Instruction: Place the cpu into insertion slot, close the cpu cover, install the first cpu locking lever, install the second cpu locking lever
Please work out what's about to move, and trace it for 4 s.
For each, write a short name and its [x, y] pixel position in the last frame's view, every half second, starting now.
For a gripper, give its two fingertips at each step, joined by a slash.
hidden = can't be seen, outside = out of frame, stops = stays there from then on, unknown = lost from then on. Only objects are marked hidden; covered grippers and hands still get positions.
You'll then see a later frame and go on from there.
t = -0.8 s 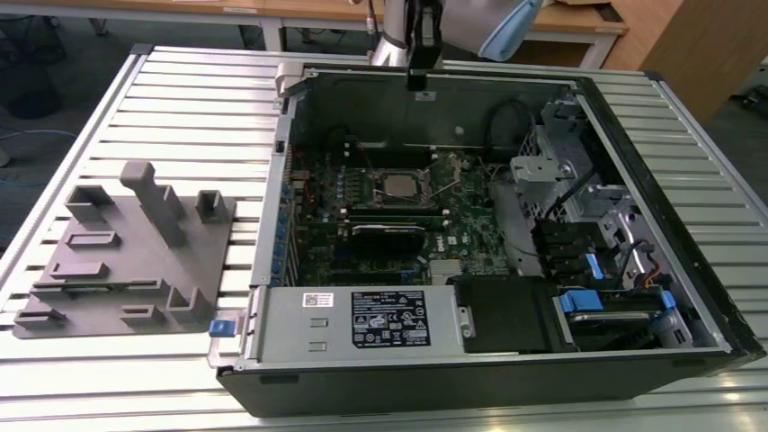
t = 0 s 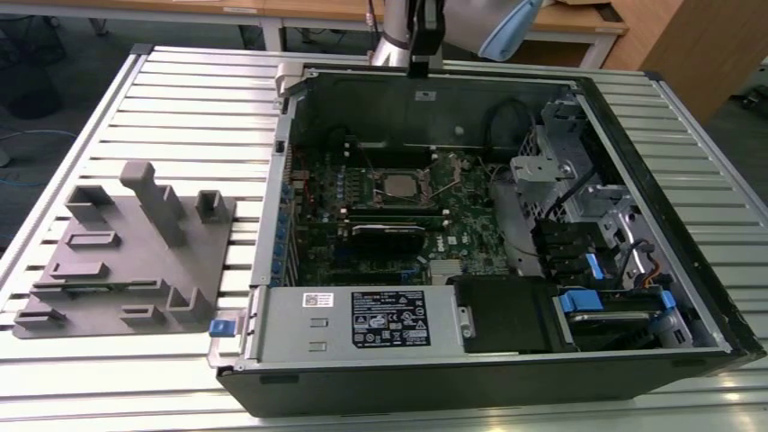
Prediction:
gripper: [416, 98]/[416, 98] [417, 91]/[417, 91] [419, 84]/[419, 84] [420, 77]/[420, 76] [421, 69]/[421, 69] [422, 61]/[422, 61] [424, 53]/[424, 53] [425, 44]/[425, 44] [427, 35]/[427, 35]

